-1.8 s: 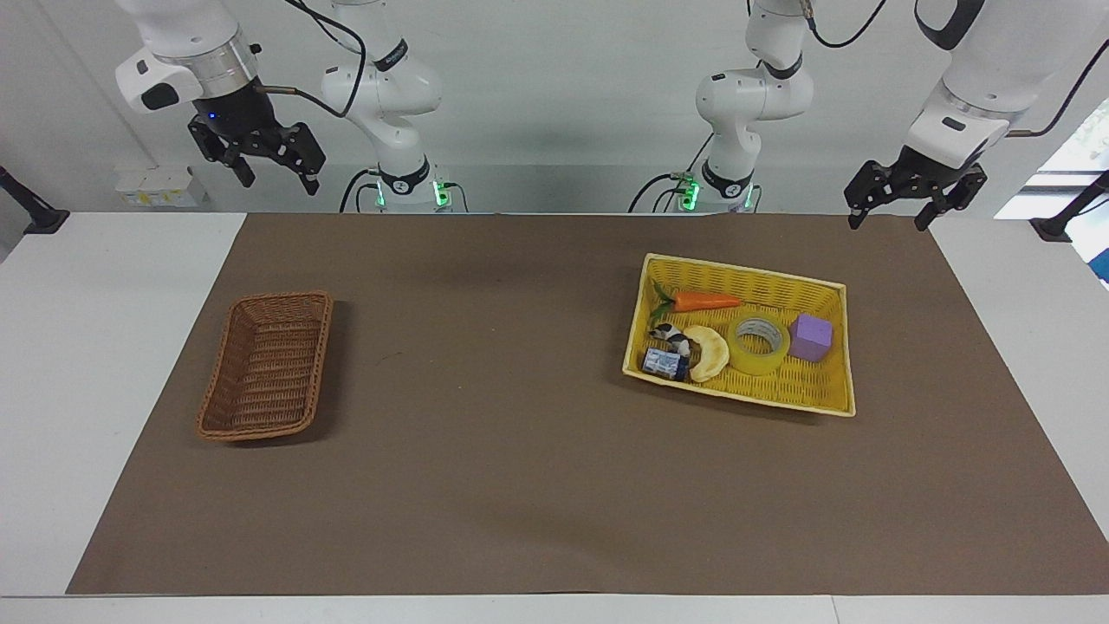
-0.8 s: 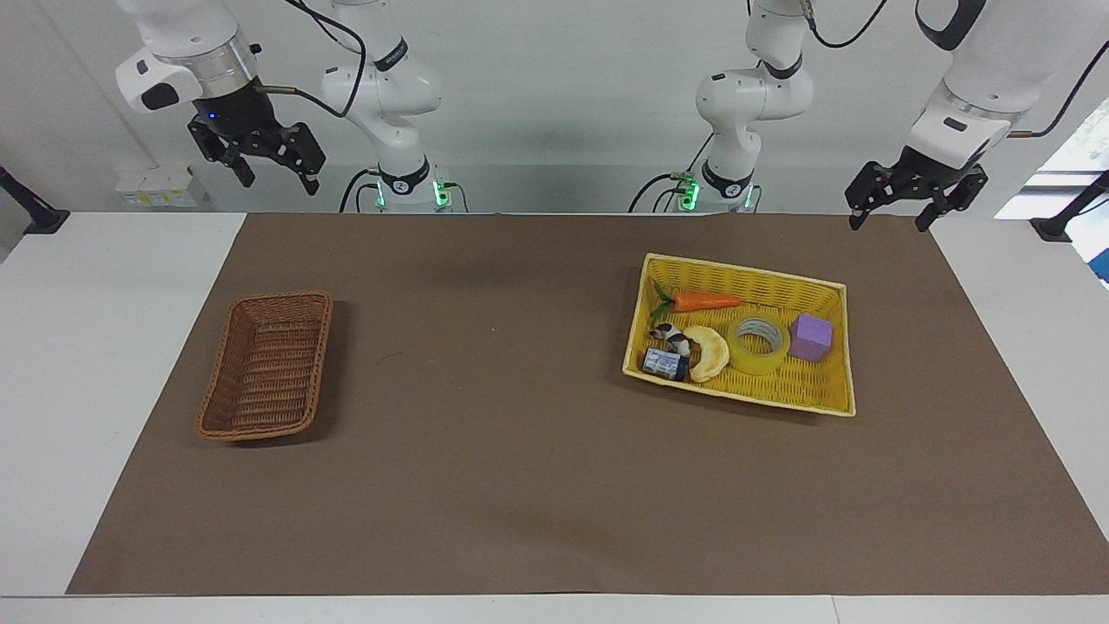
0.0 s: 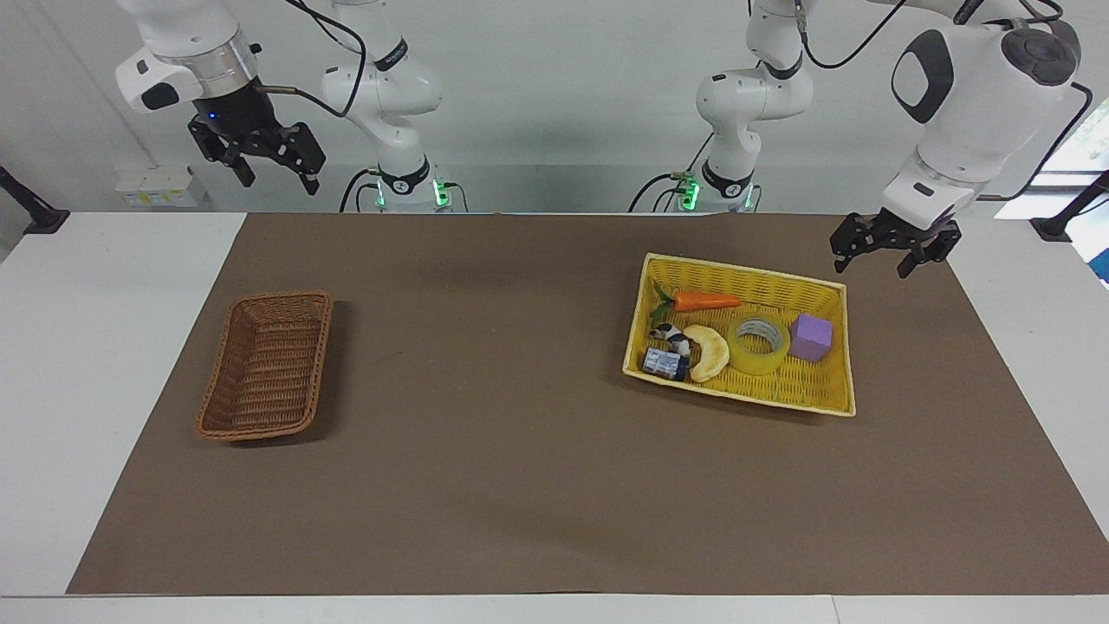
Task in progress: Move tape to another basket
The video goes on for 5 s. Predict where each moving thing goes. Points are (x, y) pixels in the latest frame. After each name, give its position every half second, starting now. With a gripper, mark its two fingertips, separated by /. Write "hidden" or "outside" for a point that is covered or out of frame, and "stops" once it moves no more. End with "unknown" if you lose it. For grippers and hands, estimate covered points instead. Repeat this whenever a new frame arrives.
yellow tape roll: (757, 343) (757, 343) (757, 343) (757, 343) (757, 343) (766, 342) (786, 331) (807, 309) (769, 295) (692, 283) (619, 264)
robot's left gripper: (840, 272)/(900, 276) (820, 308)/(876, 312) (778, 349)/(830, 359) (765, 352)/(810, 367) (760, 352)/(797, 366) (779, 360)/(790, 364) (801, 347)/(813, 351) (829, 316)/(843, 318) (801, 309)/(814, 308) (693, 289)/(705, 290) (595, 264)/(607, 266)

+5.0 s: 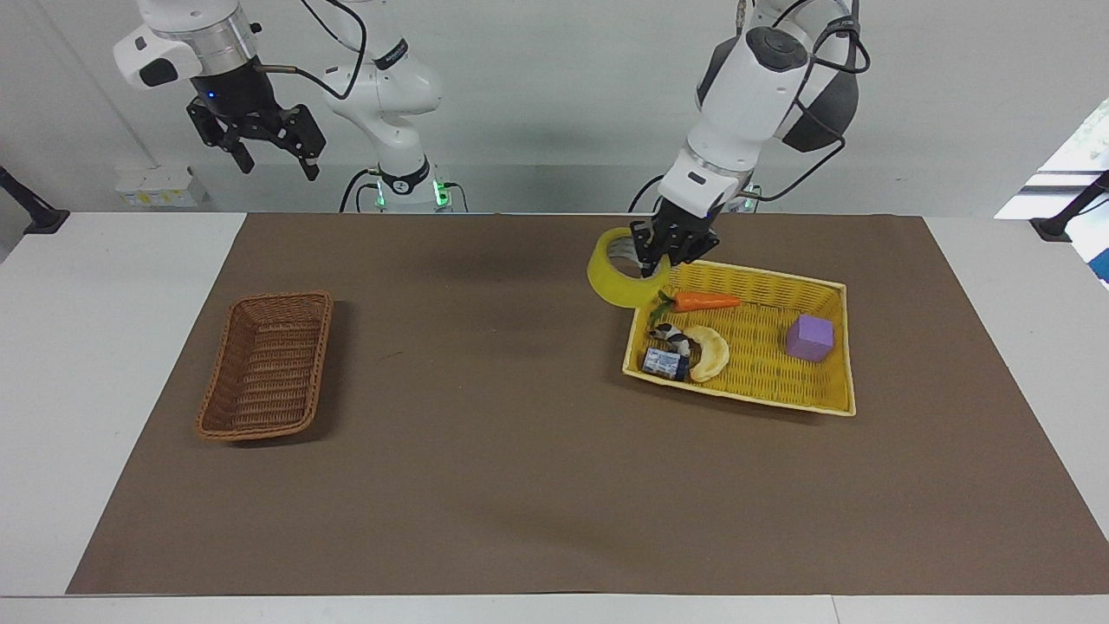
yellow tape roll: (627, 267) (536, 241) (515, 228) (483, 206) (465, 198) (456, 206) (457, 203) (437, 211) (335, 268) (291, 313) (276, 337)
robot's left gripper: (603, 265)/(615, 267) (541, 250)/(552, 253) (507, 228)/(518, 232) (491, 217)/(502, 222) (476, 213)/(488, 218) (466, 210)/(489, 222) (501, 205)/(552, 228) (603, 222)/(655, 235) (733, 264)/(788, 269) (809, 262)/(867, 263) (856, 257)/(914, 257)
robot's right gripper: (251, 178)/(312, 184) (350, 201)/(406, 188) (414, 229)/(463, 207) (424, 227)/(470, 203) (423, 220)/(468, 194) (441, 215)/(457, 206) (447, 214)/(447, 213) (411, 219)/(411, 219) (318, 278)/(318, 278) (267, 335)/(267, 335) (263, 344)/(263, 344)

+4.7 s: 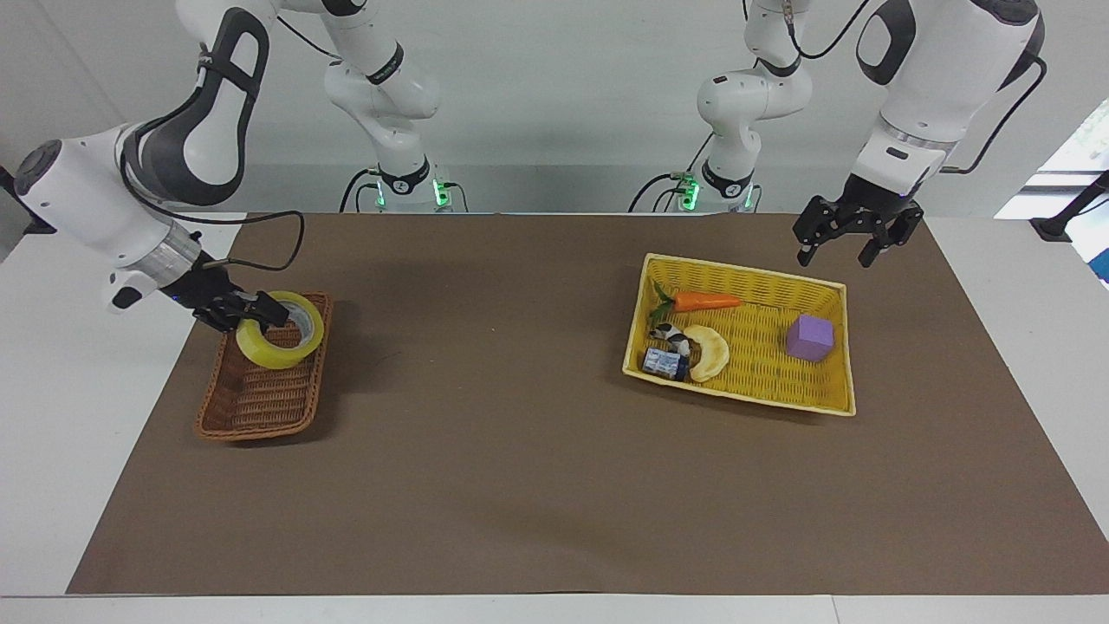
yellow tape roll: (281, 329) (273, 342) (276, 344) (277, 347) (271, 357) stops
robot's left gripper: (835, 260)/(893, 260) (860, 256)/(918, 256) (859, 256)/(918, 256) (847, 255)/(907, 256) (861, 245)/(923, 246) (870, 244)/(931, 245) (876, 223)/(937, 223) (875, 233)/(936, 233) stops
robot's right gripper: (255, 338)/(255, 338) (267, 349)/(267, 349) (269, 351)/(281, 347) (250, 352)/(283, 343) (225, 366)/(271, 356) (256, 354)/(308, 353) (312, 307)/(364, 315) (261, 203)/(314, 213) (241, 177)/(297, 189) (246, 176)/(305, 184) (248, 174)/(307, 182)

